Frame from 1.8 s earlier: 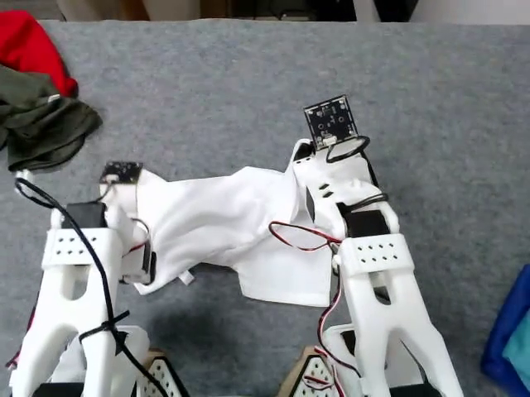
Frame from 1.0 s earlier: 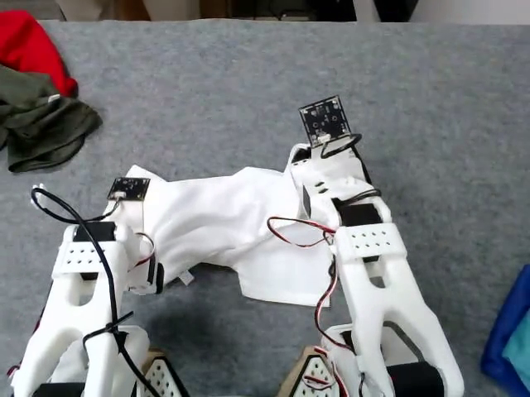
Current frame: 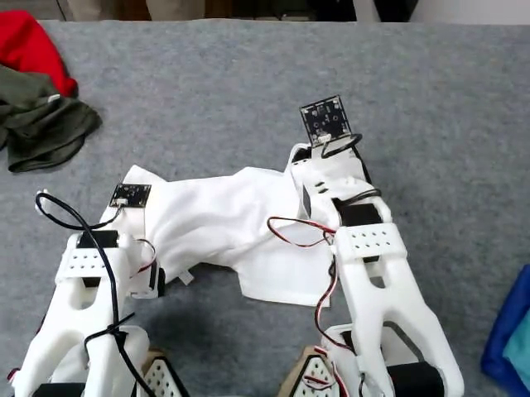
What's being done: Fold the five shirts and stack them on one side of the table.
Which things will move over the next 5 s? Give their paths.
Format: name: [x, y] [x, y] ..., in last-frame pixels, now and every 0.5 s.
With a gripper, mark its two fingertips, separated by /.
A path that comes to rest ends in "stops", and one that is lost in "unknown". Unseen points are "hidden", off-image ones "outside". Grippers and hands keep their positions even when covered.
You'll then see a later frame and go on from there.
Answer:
white printed T-shirt: [235, 223] [234, 223] [234, 218] [250, 197] [275, 176] [282, 161] [277, 150] [248, 156] [265, 150] [281, 211] [282, 221]
left gripper: [155, 277]/[141, 277] [141, 275]/[135, 275] [125, 225]/[118, 225] [90, 130]/[82, 131] [47, 105]/[38, 107] [44, 118]/[36, 121] [63, 108]/[54, 110] [31, 101]/[21, 103] [14, 123]/[6, 127] [5, 163]/[0, 168] [25, 168]/[15, 173]
right gripper: [301, 150]/[310, 148] [301, 150]/[310, 148] [304, 139]/[312, 138] [357, 67]/[369, 66] [451, 17]/[466, 17] [472, 0]/[490, 0] [449, 0]/[469, 0] [424, 0]/[442, 0] [463, 0]/[481, 0] [503, 74]/[513, 76] [514, 57]/[524, 60]

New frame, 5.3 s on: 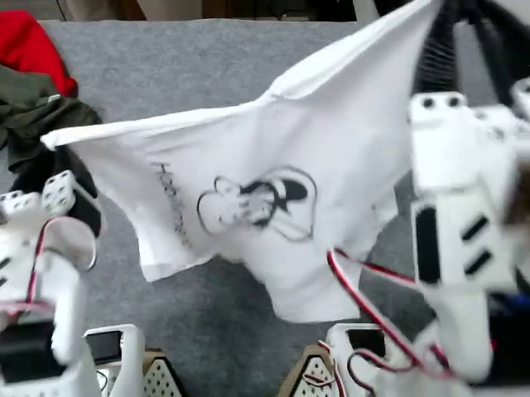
white printed T-shirt: [272, 174] [264, 185] [274, 196] [285, 188] [277, 198] [259, 217] stops
left gripper: [61, 142]/[51, 146] [84, 146]/[76, 150] [120, 159]/[110, 161] [142, 151]/[132, 152] [135, 147]/[125, 147] [121, 147]/[111, 148] [133, 156]/[123, 156] [136, 172]/[126, 173] [138, 188]/[128, 189] [139, 198]/[129, 198] [140, 197]/[130, 198]
right gripper: [450, 0]/[468, 0] [367, 31]/[378, 31] [372, 56]/[383, 55] [413, 42]/[425, 43] [446, 40]/[473, 44] [462, 51]/[508, 58] [290, 157]/[335, 142] [252, 162]/[290, 148] [215, 166]/[246, 153] [195, 171]/[215, 162] [205, 164]/[213, 160]

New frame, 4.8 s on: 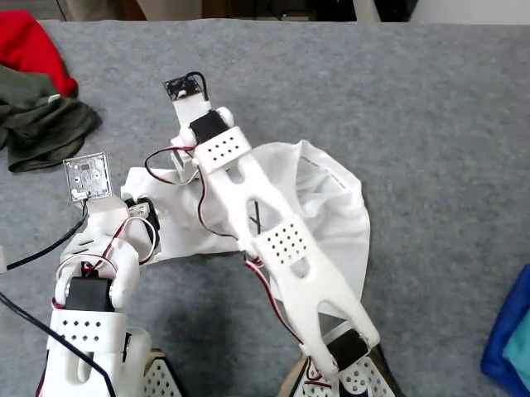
white printed T-shirt: [259, 217] [261, 214] [277, 194] [292, 174] [286, 208] [291, 184] [277, 176] [258, 180] [253, 179] [260, 203] [262, 218]
left gripper: [139, 198]/[129, 198] [141, 197]/[131, 198] [111, 172]/[101, 174] [81, 148]/[71, 150] [18, 168]/[6, 170] [27, 151]/[16, 152] [63, 154]/[51, 156] [86, 130]/[76, 132] [99, 116]/[89, 117] [113, 168]/[104, 170] [123, 212]/[113, 213]
right gripper: [200, 174]/[209, 170] [211, 150]/[219, 146] [331, 99]/[345, 98] [451, 47]/[471, 50] [528, 114]/[528, 120] [528, 56]/[528, 64] [459, 35]/[475, 36] [398, 47]/[411, 47] [357, 50]/[369, 50] [352, 100]/[364, 99] [358, 169]/[368, 167]

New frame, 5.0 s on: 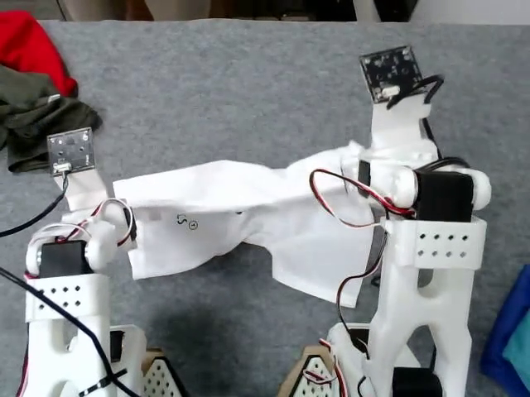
white printed T-shirt: [262, 218] [262, 223] [259, 226] [253, 229] [251, 229] [248, 227] [245, 224] [242, 221] [238, 218] [232, 214] [231, 214]
left gripper: [123, 212]/[113, 213] [135, 231]/[127, 233] [134, 231]/[118, 234] [130, 227]/[95, 233] [154, 208]/[121, 212] [153, 197]/[127, 200] [145, 187]/[128, 190] [140, 177]/[123, 180] [142, 169]/[125, 173] [136, 160]/[119, 164] [136, 141]/[119, 145]
right gripper: [358, 169]/[368, 167] [357, 216]/[367, 214] [355, 244]/[372, 240] [352, 252]/[385, 243] [324, 203]/[354, 196] [331, 187]/[355, 183] [346, 180]/[364, 179] [344, 166]/[363, 164] [338, 161]/[356, 158] [354, 149]/[371, 146] [351, 164]/[368, 155]

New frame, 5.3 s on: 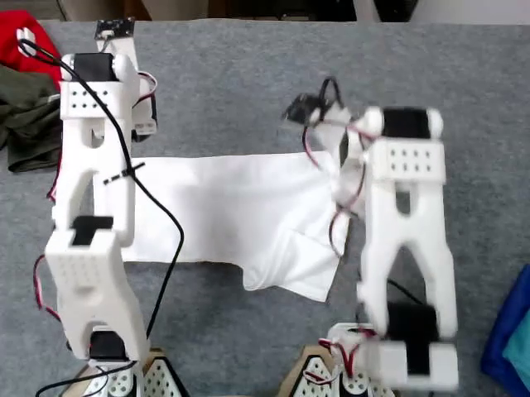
left gripper: [142, 136]/[124, 138] [141, 181]/[120, 182] [123, 231]/[101, 233] [121, 238]/[99, 240] [122, 241]/[100, 243] stops
right gripper: [346, 208]/[362, 192] [321, 241]/[334, 219] [297, 244]/[307, 218] [292, 246]/[301, 221] [291, 248]/[297, 234] [311, 225]/[316, 218] [327, 190]/[335, 182] [323, 200]/[339, 180] [313, 249]/[324, 222] [306, 273]/[314, 247] [298, 298]/[304, 272]

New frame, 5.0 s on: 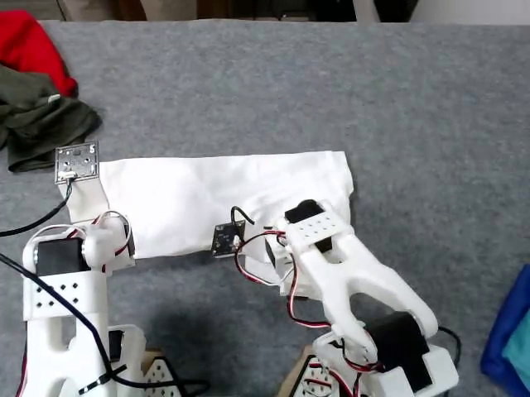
white printed T-shirt: [233, 210] [229, 207] [225, 203] [221, 199] [220, 197] [223, 203] stops
right gripper: [298, 298]/[304, 272] [300, 267]/[305, 248] [302, 237]/[306, 223] [304, 207]/[306, 198] [294, 183]/[297, 174] [296, 187]/[301, 169] [298, 242]/[302, 219] [279, 237]/[282, 216] [254, 215]/[258, 197] [252, 200]/[254, 183] [273, 240]/[277, 222]

